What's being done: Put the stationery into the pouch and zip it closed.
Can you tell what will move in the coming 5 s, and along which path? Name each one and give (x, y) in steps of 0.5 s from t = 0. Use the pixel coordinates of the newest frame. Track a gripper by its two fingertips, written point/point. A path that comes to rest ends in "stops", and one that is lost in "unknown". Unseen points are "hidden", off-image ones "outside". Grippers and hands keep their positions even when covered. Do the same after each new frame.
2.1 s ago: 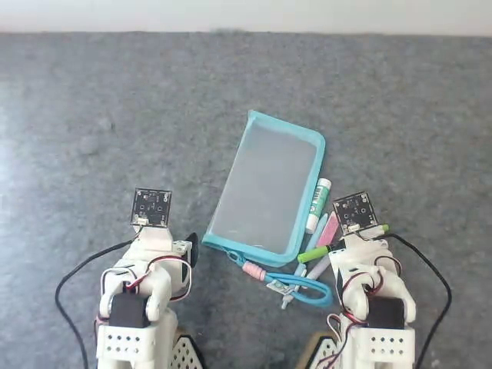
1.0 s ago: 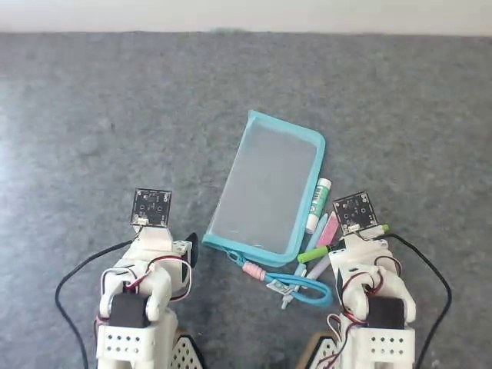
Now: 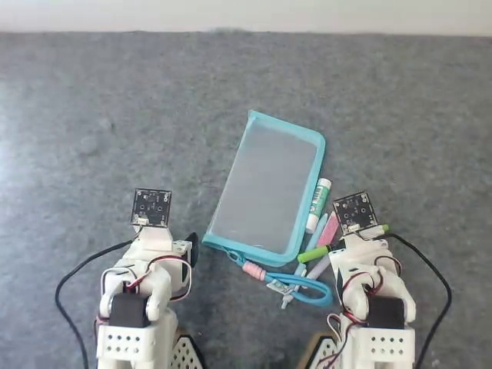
right gripper: (339, 243)/(345, 241) (339, 243)/(345, 241) (339, 243)/(345, 241) (337, 243)/(343, 241) (317, 245)/(323, 242) (284, 248)/(291, 243) (252, 251)/(258, 244) (244, 270)/(254, 255) (246, 276)/(258, 258) (252, 277)/(262, 262) (256, 276)/(262, 266)

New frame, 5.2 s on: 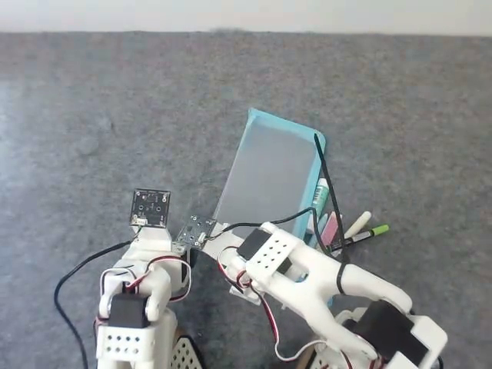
mesh zipper pouch with blue trim: (266, 186) (266, 186) (271, 181) (278, 174) (276, 169) (275, 164) (273, 159) (273, 157) (273, 154) stops
left gripper: (185, 234)/(193, 233) (185, 234)/(193, 233) (186, 234)/(194, 233) (186, 234)/(194, 233) (175, 212)/(191, 211) (165, 191)/(188, 190) (154, 169)/(184, 168) (155, 170)/(190, 172) (156, 170)/(196, 175) (159, 171)/(204, 179) (171, 175)/(218, 184)
right gripper: (258, 276)/(262, 268) (259, 274)/(263, 268) (275, 254)/(280, 249) (273, 242)/(278, 237) (267, 232)/(271, 227) (261, 222)/(265, 217) (254, 212)/(259, 207) (253, 211)/(258, 206) (252, 210)/(257, 205) (252, 210)/(257, 205) (257, 215)/(261, 210)

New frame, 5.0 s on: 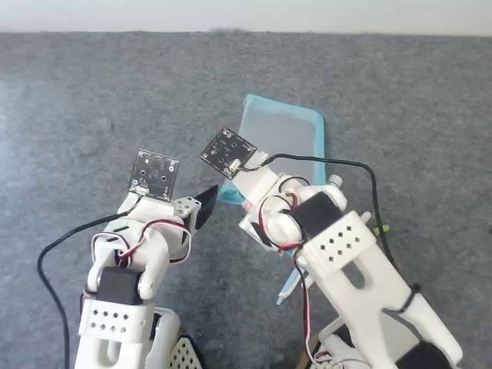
mesh zipper pouch with blue trim: (277, 154) (280, 154) (281, 155) (281, 156) (281, 157) (283, 159) (277, 158) (263, 161) (248, 157) (232, 150) (223, 151)
left gripper: (171, 175)/(218, 184) (186, 184)/(229, 197) (191, 185)/(232, 196) (195, 184)/(234, 197) (198, 184)/(236, 198) (202, 184)/(239, 199) (211, 186)/(228, 193) (197, 182)/(204, 185) (182, 180)/(187, 181) (167, 177)/(173, 178) (161, 177)/(167, 178)
right gripper: (257, 215)/(261, 210) (260, 215)/(264, 210) (261, 217)/(266, 212) (260, 219)/(265, 214) (258, 222)/(263, 216) (262, 225)/(266, 220) (265, 228)/(270, 223) (280, 226)/(285, 221) (294, 221)/(298, 215) (306, 215)/(311, 209) (297, 235)/(314, 224)

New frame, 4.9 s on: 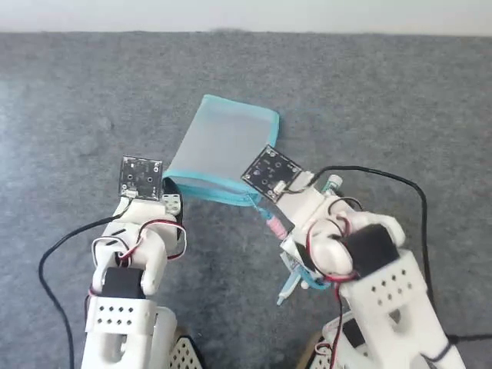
green and black marker: hidden hidden (351, 248) (354, 267) (355, 271) (353, 274) (352, 276) (351, 275) (349, 270) stops
white pen: (337, 249) (337, 250) (337, 252) (347, 259) (348, 260) (348, 260) (348, 260) (347, 253) (341, 219) (339, 195) (352, 208)
right gripper: (295, 234)/(311, 223) (314, 240)/(333, 232) (340, 246)/(360, 242) (345, 250)/(370, 248) (365, 220)/(386, 222) (351, 235)/(373, 236) (346, 247)/(366, 246) (343, 247)/(360, 247) (340, 208)/(355, 207) (339, 181)/(353, 180) (340, 211)/(358, 209)

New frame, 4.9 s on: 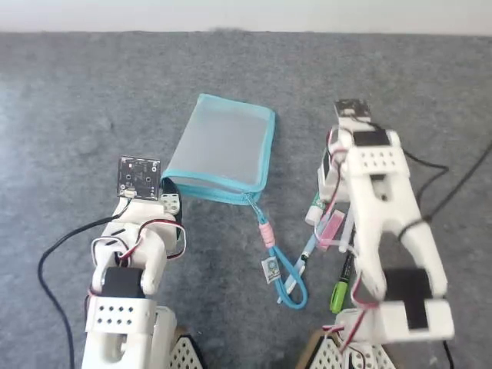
mesh zipper pouch with blue trim: (221, 150) (221, 150) (221, 150) (221, 150) (221, 150) (221, 150) (221, 150) (221, 150) (223, 150) (232, 148) (232, 145)
green and black marker: (347, 267) (344, 271) (343, 271) (363, 242) (364, 226) (362, 223) (361, 223) (361, 223) (350, 221) (300, 206) (268, 221)
left gripper: (160, 177)/(166, 178) (160, 177)/(166, 178) (160, 177)/(166, 178) (160, 177)/(166, 178) (160, 177)/(166, 178) (160, 177)/(166, 178) (160, 177)/(166, 178) (160, 177)/(166, 178) (162, 177)/(168, 178) (175, 180)/(181, 181) (175, 175)/(181, 177)
right gripper: (341, 201)/(358, 200) (340, 250)/(356, 247) (345, 251)/(361, 250) (367, 225)/(382, 227) (360, 208)/(381, 209) (354, 221)/(375, 222) (352, 232)/(370, 232) (357, 235)/(370, 236) (349, 234)/(358, 234) (307, 222)/(314, 218) (277, 234)/(284, 228)

